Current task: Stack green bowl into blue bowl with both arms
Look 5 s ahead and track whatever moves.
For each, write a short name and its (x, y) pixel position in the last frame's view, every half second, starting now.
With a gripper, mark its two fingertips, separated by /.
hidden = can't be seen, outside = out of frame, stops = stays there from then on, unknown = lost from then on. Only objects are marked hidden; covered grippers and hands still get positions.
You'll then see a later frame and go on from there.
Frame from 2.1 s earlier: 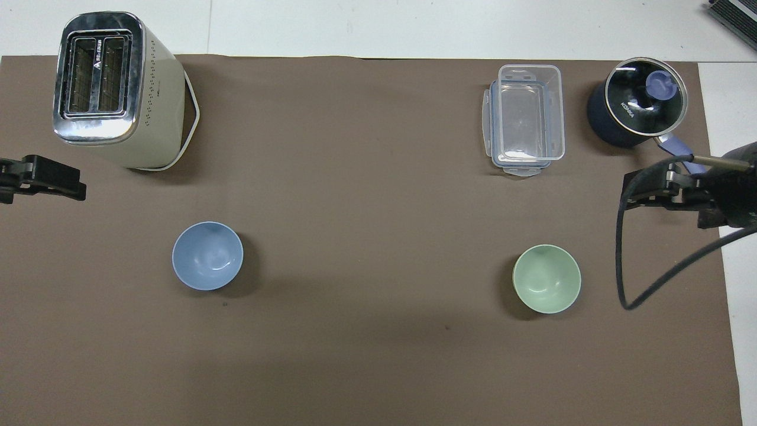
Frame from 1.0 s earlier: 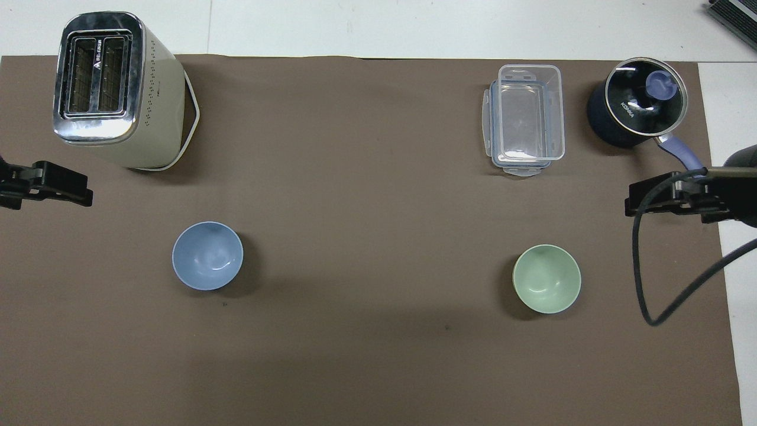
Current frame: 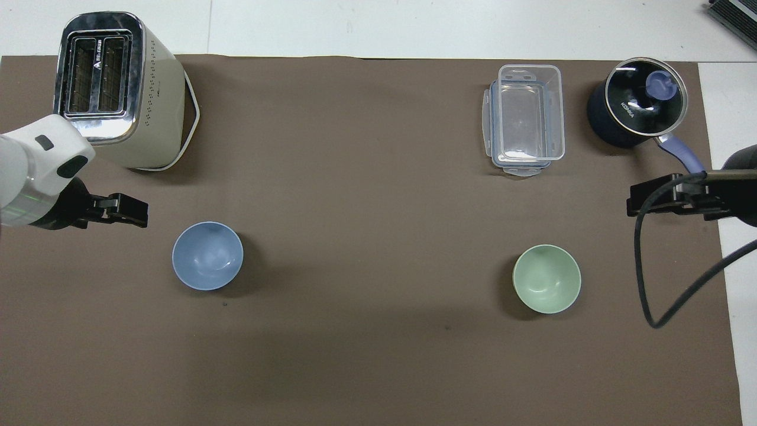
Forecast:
blue bowl: (208, 256) (208, 256) (208, 256) (212, 254) (222, 251) (217, 240) (201, 225) (215, 223) (276, 240) (322, 262) (345, 277)
robot's left gripper: (140, 219)/(84, 221) (175, 233)/(125, 233) (200, 247)/(155, 246) (205, 250)/(170, 250) (197, 252)/(194, 252) (190, 241)/(188, 242) (168, 224)/(165, 224) (184, 224)/(181, 224) (249, 238)/(246, 238) (299, 260)/(296, 260) (319, 275)/(316, 275)

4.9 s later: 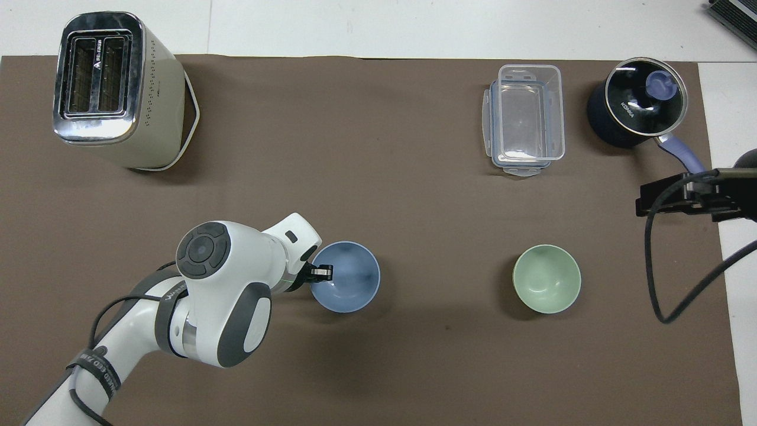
robot's left gripper: (318, 274)/(315, 274) (328, 275)/(307, 274) (307, 244)/(266, 247) (250, 204)/(205, 210) (144, 182)/(91, 186) (88, 186)/(26, 187) (67, 190)/(1, 193) (68, 195)/(2, 198) (59, 196)/outside stops
robot's right gripper: (714, 213)/(642, 208) (714, 216)/(642, 211) (716, 216)/(644, 211) (711, 212)/(641, 209) (672, 210)/(614, 211) (626, 234)/(580, 237) (608, 251)/(567, 253) (592, 258)/(554, 260) (586, 270)/(550, 275) (563, 280)/(551, 282) (561, 274)/(560, 274)

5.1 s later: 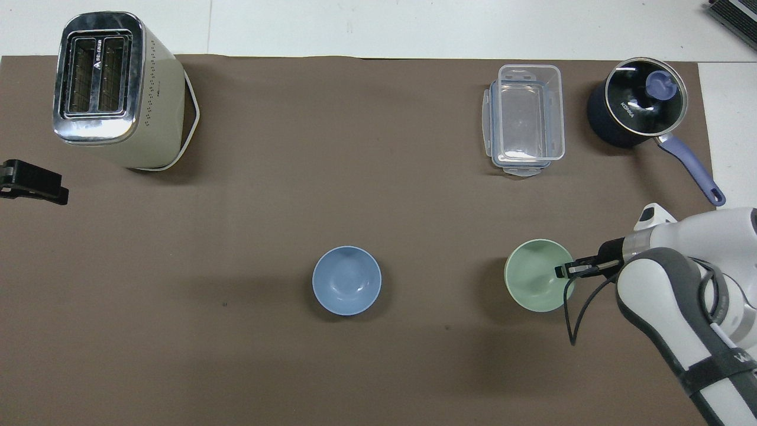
green bowl: (541, 275) (468, 270) (395, 269) (352, 273) (345, 280) stops
robot's right gripper: (560, 271)/(558, 271) (494, 275)/(492, 275) (417, 282)/(415, 281) (387, 278)/(385, 277) (375, 294)/(373, 293) (377, 290)/(375, 289) (385, 291)/(367, 286) (386, 280)/(366, 273) (482, 262)/(435, 252) (626, 230)/(565, 222) (684, 199)/(611, 192)

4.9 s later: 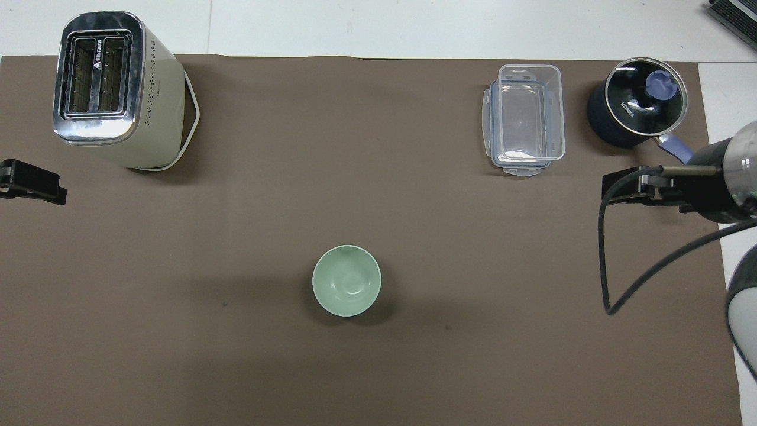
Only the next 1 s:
robot's right gripper: (682, 203)/(609, 196) (684, 199)/(612, 196) (699, 201)/(626, 197)

